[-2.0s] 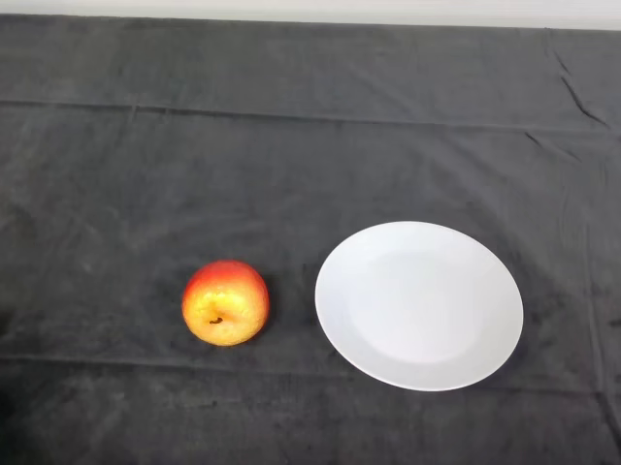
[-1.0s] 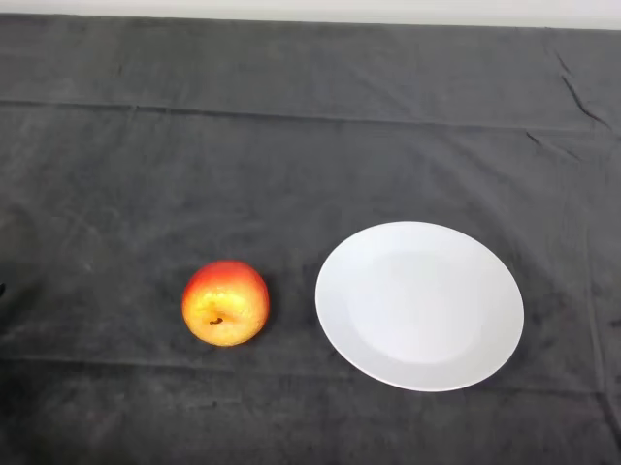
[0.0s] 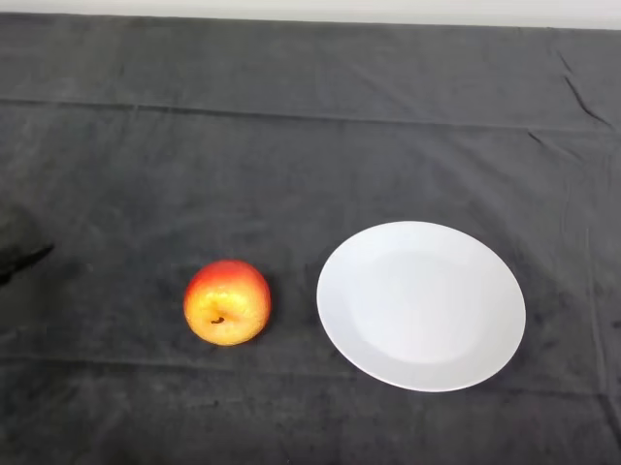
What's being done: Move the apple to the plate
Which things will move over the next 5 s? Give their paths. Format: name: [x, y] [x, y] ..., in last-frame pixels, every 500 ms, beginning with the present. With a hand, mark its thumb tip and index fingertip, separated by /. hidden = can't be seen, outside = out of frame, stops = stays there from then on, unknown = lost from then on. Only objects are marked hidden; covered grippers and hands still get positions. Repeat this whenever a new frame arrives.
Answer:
red and yellow apple: [225, 302] [225, 302] [225, 302] [225, 302] [231, 305] [239, 309] [237, 309] [222, 284] [224, 264] [247, 227] [316, 206]
black robot hand: [53, 246]/[0, 118] [137, 231]/[0, 73] [211, 264]/[73, 67] [280, 342]/[197, 140] [295, 386]/[246, 181] [288, 351]/[280, 264] [282, 349]/[287, 270] [270, 321]/[267, 242] [270, 303]/[268, 221] [292, 266]/[290, 182] [359, 252]/[364, 165]

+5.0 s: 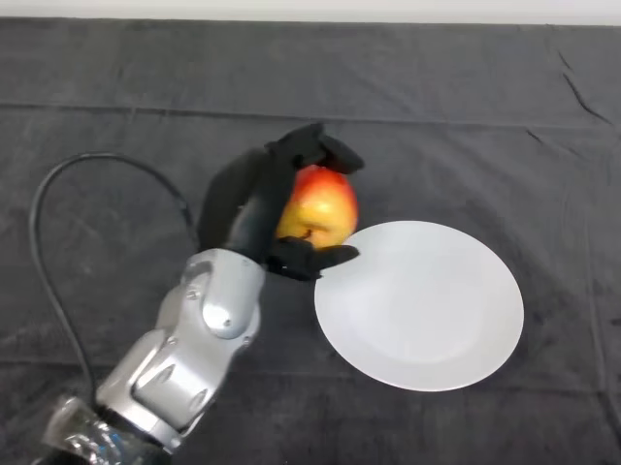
red and yellow apple: [316, 206] [363, 213] [398, 247] [415, 281] [404, 263] [389, 264] [392, 259] [390, 260] [397, 260] [400, 262] [402, 262]
black robot hand: [359, 252]/[364, 165] [403, 260]/[416, 175] [433, 295]/[451, 215] [447, 331]/[471, 254] [441, 344]/[462, 162] [389, 280]/[371, 83] [301, 172]/[217, 0] [190, 151]/[35, 0] [60, 118]/[0, 0] outside outside

